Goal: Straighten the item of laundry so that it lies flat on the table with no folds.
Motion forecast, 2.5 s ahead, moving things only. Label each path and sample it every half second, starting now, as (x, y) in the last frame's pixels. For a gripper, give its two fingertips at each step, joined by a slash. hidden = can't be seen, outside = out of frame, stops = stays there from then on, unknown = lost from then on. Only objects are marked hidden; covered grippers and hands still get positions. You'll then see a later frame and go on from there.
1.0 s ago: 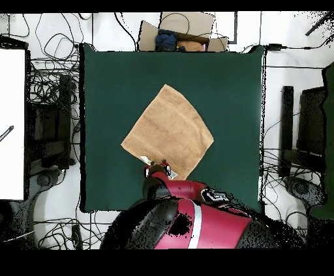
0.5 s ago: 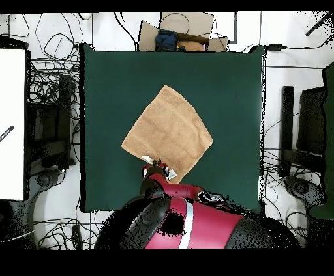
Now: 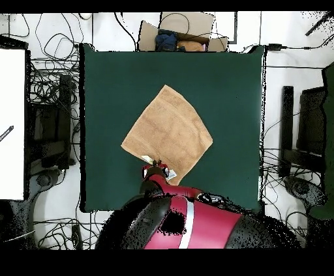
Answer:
tan towel: (168, 136) (167, 138) (163, 147) (155, 163) (152, 167) (152, 167)
gripper: (155, 161)/(155, 161) (154, 161)/(154, 161) (145, 170)/(145, 170) (135, 188)/(136, 188) (129, 192)/(137, 193) (129, 192)/(139, 194)

